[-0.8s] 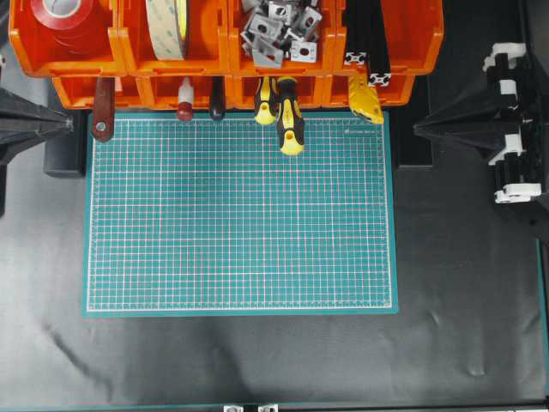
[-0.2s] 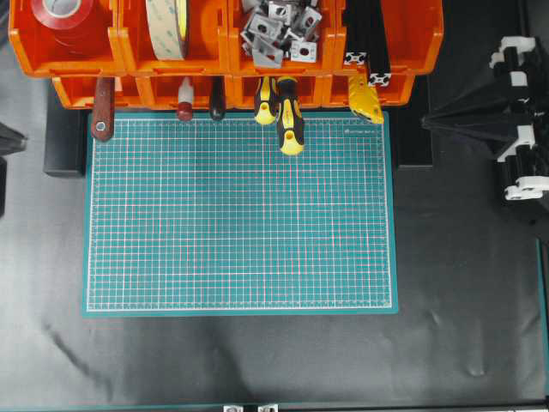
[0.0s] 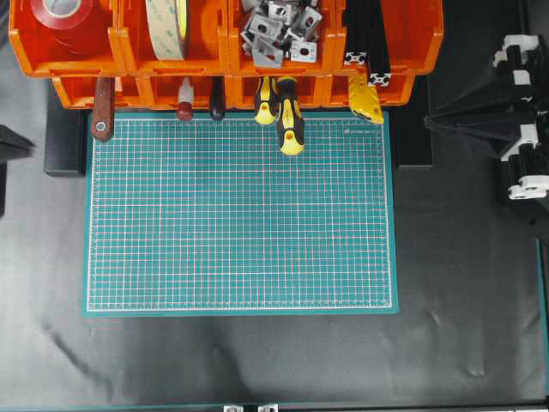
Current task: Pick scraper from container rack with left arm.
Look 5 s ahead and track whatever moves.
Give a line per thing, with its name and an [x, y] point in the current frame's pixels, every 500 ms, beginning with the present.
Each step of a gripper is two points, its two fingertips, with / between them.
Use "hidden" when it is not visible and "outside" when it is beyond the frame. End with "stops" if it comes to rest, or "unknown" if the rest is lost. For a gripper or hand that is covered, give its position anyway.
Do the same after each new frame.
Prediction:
robot's left gripper: [30, 137]/[28, 144] [61, 183]/[59, 190] [49, 179]/[51, 186] [73, 167]/[76, 172] [84, 168]/[85, 174] [87, 135]/[102, 186] [92, 117]/[104, 175] [99, 104]/[110, 163] [105, 100]/[115, 158] [109, 116]/[114, 141] [104, 116]/[108, 137]
robot's right gripper: [428, 123]/[428, 112] [430, 125]/[429, 114] [431, 126]/[430, 116] [433, 127]/[432, 116] [433, 127]/[432, 116] [435, 126]/[434, 115] [436, 126]/[435, 115] [437, 125]/[436, 114] [437, 125]/[436, 114] [442, 123]/[441, 112] [444, 121]/[443, 110]

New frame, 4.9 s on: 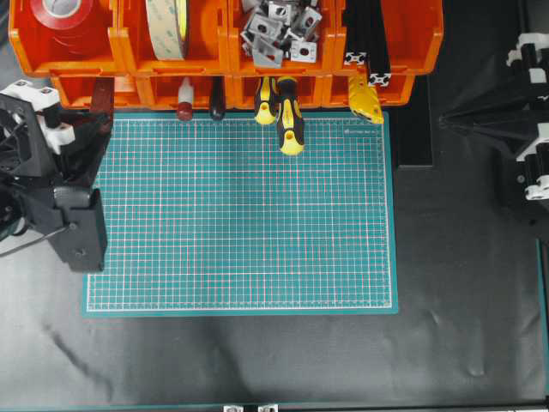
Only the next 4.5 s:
wooden-handled scraper: [104, 74] [101, 107] [99, 140] [214, 218] [245, 213] [276, 178] [271, 198] [266, 219] stops
robot's left gripper: [107, 115]/[110, 135] [87, 123]/[93, 144] [57, 161]/[64, 185] [170, 258]/[168, 280] [220, 251]/[213, 266] [253, 211]/[244, 224] [248, 215]/[238, 228] [257, 206]/[226, 249] [245, 210]/[218, 258] [173, 187]/[159, 253]
robot's right gripper: [444, 122]/[442, 111] [445, 120]/[444, 109] [446, 119]/[445, 108] [451, 118]/[450, 107] [462, 112]/[461, 100] [463, 112]/[461, 102] [463, 110]/[462, 99] stops

